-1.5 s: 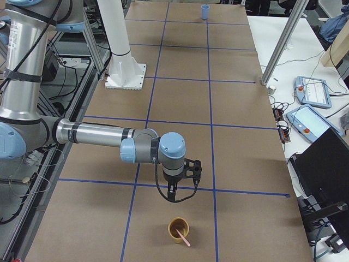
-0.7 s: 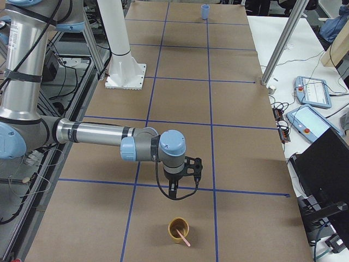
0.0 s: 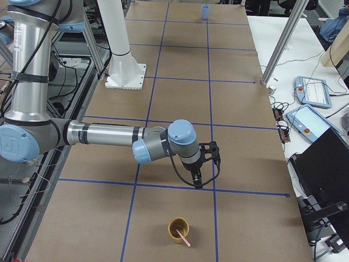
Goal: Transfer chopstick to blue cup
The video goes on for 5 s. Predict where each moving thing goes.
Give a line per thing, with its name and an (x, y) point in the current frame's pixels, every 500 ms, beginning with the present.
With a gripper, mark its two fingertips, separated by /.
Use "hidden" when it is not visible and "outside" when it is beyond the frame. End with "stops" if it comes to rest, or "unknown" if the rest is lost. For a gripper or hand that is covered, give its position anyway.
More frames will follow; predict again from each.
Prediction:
blue cup: (205, 12) (205, 12) (205, 12) (205, 12) (205, 12) (205, 12) (206, 12) (206, 12) (207, 14) (209, 17) (207, 25)
left gripper: (199, 188)/(198, 183) (202, 171)/(201, 167) (205, 154)/(204, 150) (206, 146)/(205, 142) stops
right gripper: outside outside outside outside outside (205, 4)/(205, 2) (206, 6)/(206, 4) (207, 8)/(207, 6) (208, 10)/(208, 8) (209, 12)/(209, 10) (207, 20)/(207, 18)

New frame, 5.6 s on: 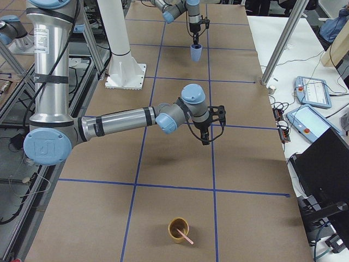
blue cup: (196, 52) (188, 67) (185, 73) stops
left gripper: (206, 144)/(205, 140) (206, 144)/(205, 141) (206, 145)/(204, 141) (206, 145)/(204, 141) (205, 146)/(204, 141) (203, 152)/(202, 147) (200, 163)/(199, 156) (188, 184)/(187, 175) (175, 207)/(175, 196) (158, 235)/(168, 223) (161, 244)/(173, 231)
right gripper: (196, 47)/(196, 45) (188, 62)/(188, 60) (185, 66)/(185, 63) (185, 64)/(185, 60) (195, 50)/(194, 45) outside outside outside outside outside outside

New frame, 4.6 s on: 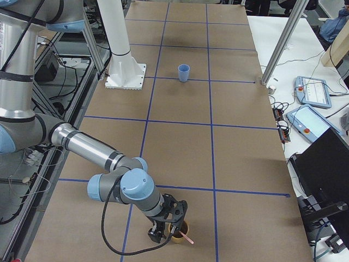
left gripper: (155, 241)/(166, 228) (163, 245)/(174, 232) (171, 250)/(182, 236) (174, 252)/(186, 238) (172, 253)/(185, 239) (174, 251)/(185, 239) (178, 249)/(186, 239) (179, 244)/(186, 237) (181, 239)/(186, 235) (181, 239)/(186, 236) (184, 236)/(188, 232)

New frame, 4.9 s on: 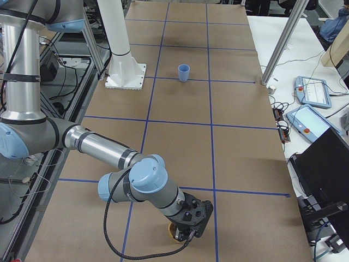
pink chopstick: hidden hidden (201, 196) (204, 155) (208, 114) (212, 73) (200, 61) (194, 60) (191, 63) (188, 68) (188, 68)
left gripper: (181, 240)/(185, 236) (191, 223)/(195, 220) (201, 206)/(205, 202) (208, 160)/(212, 158) (215, 115)/(218, 113) (221, 69)/(224, 68) (208, 61)/(211, 59) (202, 56)/(204, 55) (197, 58)/(199, 56) (194, 61)/(196, 60) (195, 59)/(200, 53)

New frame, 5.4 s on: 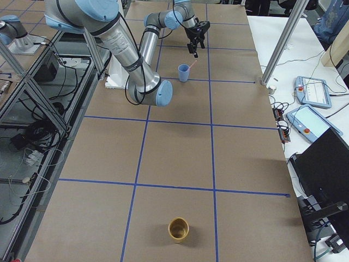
left gripper: (196, 57)/(204, 48) (215, 84)/(219, 77) (223, 116)/(224, 109) (208, 157)/(209, 149) (193, 182)/(193, 172) (181, 193)/(181, 183) (180, 194)/(180, 183) (179, 194)/(179, 183) (178, 192)/(179, 182) (179, 191)/(179, 181) (179, 189)/(179, 180)

